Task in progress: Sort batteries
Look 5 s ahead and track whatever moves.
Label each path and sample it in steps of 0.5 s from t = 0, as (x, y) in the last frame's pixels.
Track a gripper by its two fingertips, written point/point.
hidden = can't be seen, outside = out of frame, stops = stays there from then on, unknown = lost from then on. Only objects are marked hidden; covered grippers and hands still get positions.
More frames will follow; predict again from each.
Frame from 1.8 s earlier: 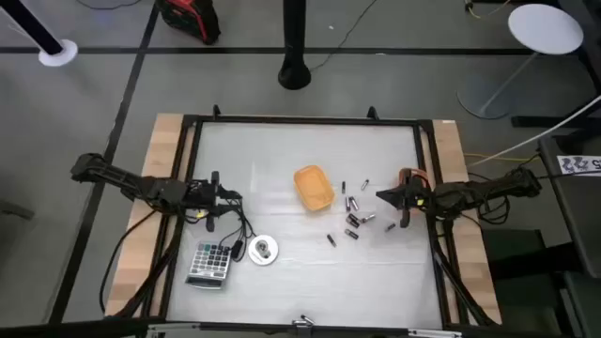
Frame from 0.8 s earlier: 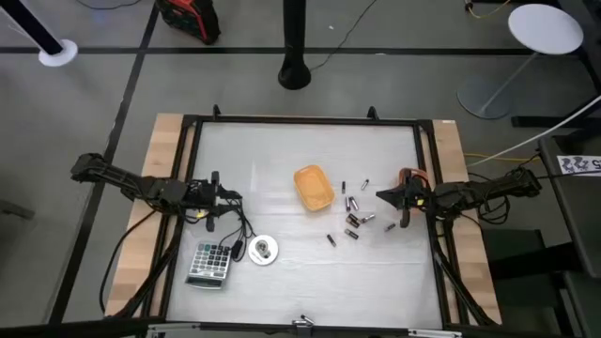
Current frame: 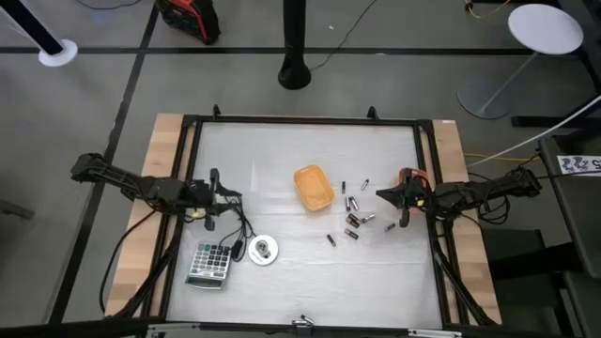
robot's left gripper: (242, 196)/(242, 204) (232, 183)/(232, 190) (251, 177)/(251, 184) (289, 186)/(290, 193) (325, 207)/(324, 215) (336, 224)/(335, 231) (337, 237)/(334, 243) (335, 239)/(333, 245) (333, 237)/(331, 241) (329, 238)/(328, 240) (328, 239)/(328, 240)
robot's right gripper: (376, 193)/(376, 193) (376, 195)/(376, 195) (383, 183)/(383, 183) (385, 179)/(385, 179) (382, 166)/(382, 166) (371, 184)/(373, 175) (372, 189)/(373, 181) stops

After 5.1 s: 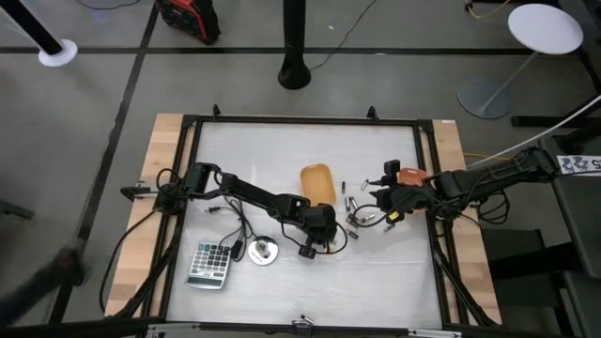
robot's left gripper: (329, 239)/(328, 240) (333, 238)/(333, 239) (335, 231)/(335, 232) (321, 194)/(321, 196) (308, 180)/(308, 182) (309, 177)/(309, 182) (308, 171)/(309, 176) (307, 195)/(306, 201) (288, 201)/(287, 206) (285, 207)/(284, 212) (287, 210)/(286, 215)

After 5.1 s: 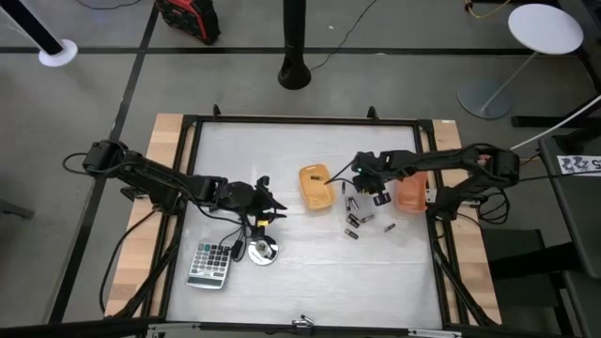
robot's left gripper: (287, 210)/(287, 215) (287, 210)/(287, 215) (287, 210)/(287, 215) (287, 210)/(287, 215) (287, 210)/(287, 215) (287, 210)/(287, 215) (288, 209)/(287, 215) (294, 199)/(294, 205) (295, 198)/(295, 204) (315, 200)/(315, 206) (350, 213)/(349, 218)
robot's right gripper: (367, 186)/(365, 180) (367, 188)/(366, 184) (366, 186)/(366, 185) (364, 181)/(364, 181) (373, 185)/(373, 185) (380, 185)/(380, 185) (400, 182)/(400, 182) (419, 194)/(419, 194) (418, 193)/(418, 193) (421, 188)/(421, 185) (411, 186)/(412, 183)

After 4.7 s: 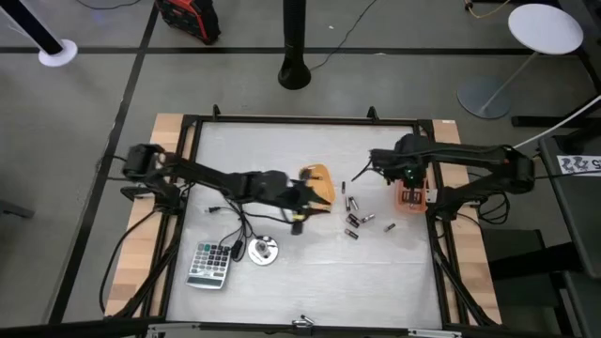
robot's left gripper: (331, 205)/(331, 211) (354, 220)/(353, 225) (354, 233)/(352, 242) (352, 233)/(351, 242) (351, 227)/(349, 236) (351, 231)/(349, 240) (350, 229)/(349, 238) (348, 232)/(348, 237) (349, 236)/(348, 239) (344, 226)/(344, 229) (312, 184)/(313, 186)
robot's right gripper: (416, 183)/(417, 180) (400, 191)/(400, 188) (398, 208)/(398, 202) (392, 229)/(391, 222) (389, 241)/(387, 233) (388, 244)/(386, 237) (388, 244)/(386, 236) (386, 239)/(384, 231) stops

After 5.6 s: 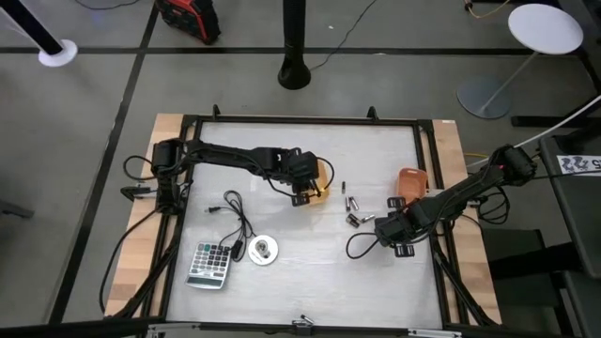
robot's left gripper: (308, 177)/(309, 183) (309, 180)/(311, 188) (311, 191)/(312, 199) (312, 200)/(312, 208) (313, 200)/(313, 208) (312, 202)/(312, 211) (311, 205)/(311, 215) (319, 212)/(319, 221) stops
robot's right gripper: (393, 234)/(392, 226) (393, 230)/(392, 222) (392, 231)/(392, 227) (387, 232)/(387, 232) (382, 232)/(382, 232) (370, 228)/(370, 228) (347, 207)/(347, 207) (376, 229)/(376, 229) (405, 237)/(402, 230) (410, 239)/(406, 231) (411, 239)/(407, 231)

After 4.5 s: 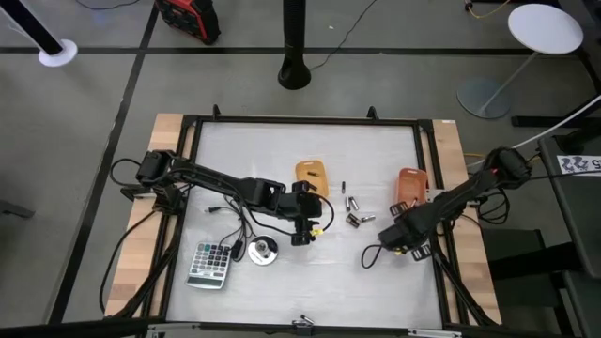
black and silver battery: hidden hidden hidden hidden hidden hidden (356, 257) (358, 270) (359, 283) (360, 295) (361, 302)
robot's left gripper: (319, 212)/(319, 221) (319, 212)/(319, 221) (319, 212)/(319, 221) (318, 213)/(318, 222) (316, 215)/(316, 224) (320, 227)/(320, 236) (332, 233)/(332, 242) (353, 266)/(353, 275) (361, 263)/(360, 273) (353, 277)/(352, 287) (353, 279)/(352, 289)
robot's right gripper: (410, 239)/(406, 231) (411, 239)/(407, 231) (409, 238)/(409, 237) (388, 237)/(388, 237) (364, 234)/(364, 234) (356, 236)/(356, 236) (360, 240)/(359, 235) (387, 226)/(387, 226) (404, 240)/(404, 240) (417, 270)/(417, 270) (378, 320)/(378, 320)

